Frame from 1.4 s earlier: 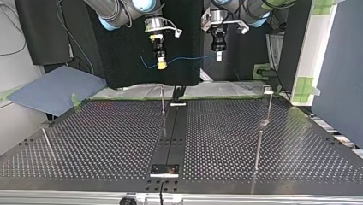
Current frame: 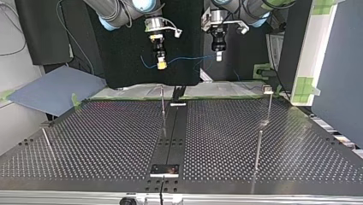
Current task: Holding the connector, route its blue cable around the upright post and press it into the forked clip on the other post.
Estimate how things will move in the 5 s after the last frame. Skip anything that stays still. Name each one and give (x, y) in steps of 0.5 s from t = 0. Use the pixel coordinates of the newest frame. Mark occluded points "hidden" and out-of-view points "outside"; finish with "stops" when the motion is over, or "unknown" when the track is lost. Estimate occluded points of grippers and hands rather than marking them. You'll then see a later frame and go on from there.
robot's right gripper: (162, 65) (162, 65) (162, 65) (162, 65) (162, 65) (162, 65) (162, 65) (162, 65) (162, 65) (162, 65) (173, 63)

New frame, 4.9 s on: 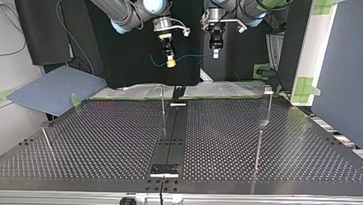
thin blue cable: (195, 56) (196, 56) (197, 61) (199, 69) (202, 77) (206, 85) (208, 97) (210, 109) (213, 121) (219, 131) (225, 140)
robot's left gripper: (215, 56) (216, 57) (219, 59) (224, 66) (231, 72) (241, 81) (253, 96) (267, 110) (284, 128) (296, 145) (310, 163)
robot's right gripper: (171, 63) (174, 61) (173, 68) (173, 75) (174, 87) (172, 101) (167, 116) (172, 126) (181, 133) (188, 139) (189, 145)

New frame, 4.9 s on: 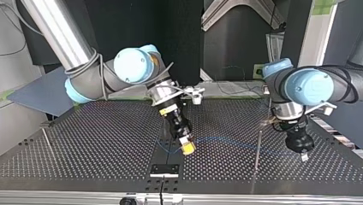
thin blue cable: (223, 139) (232, 143) (229, 142) (225, 137) (220, 131) (213, 126) (210, 125) (208, 122) (205, 120) (201, 118) (200, 116)
robot's left gripper: (305, 158) (322, 182) (315, 178) (300, 165) (283, 148) (267, 143) stops
robot's right gripper: (189, 145) (191, 140) (189, 139) (188, 137) (184, 129) (175, 121) (169, 112) (163, 101) (151, 95) (136, 90) (134, 83)

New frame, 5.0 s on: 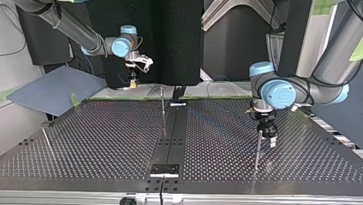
thin blue cable: (200, 116) (200, 112) (201, 107) (202, 104) (203, 102) (203, 102) (203, 102) (203, 101) (202, 101) (204, 101) (204, 94)
robot's left gripper: (269, 142) (269, 142) (270, 142) (271, 142) (271, 141) (271, 140) (269, 138) (267, 138) (267, 135) (264, 128) (272, 122)
robot's right gripper: (134, 83) (137, 79) (140, 70) (138, 75) (138, 74) (146, 71) (138, 74) (135, 78) (136, 78) (136, 77) (136, 69)

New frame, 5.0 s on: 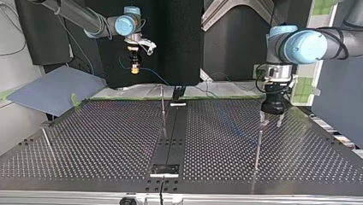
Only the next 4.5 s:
robot's left gripper: (272, 122) (288, 116) (294, 114) (290, 122) (277, 118) (278, 121) (276, 110) (276, 99) stops

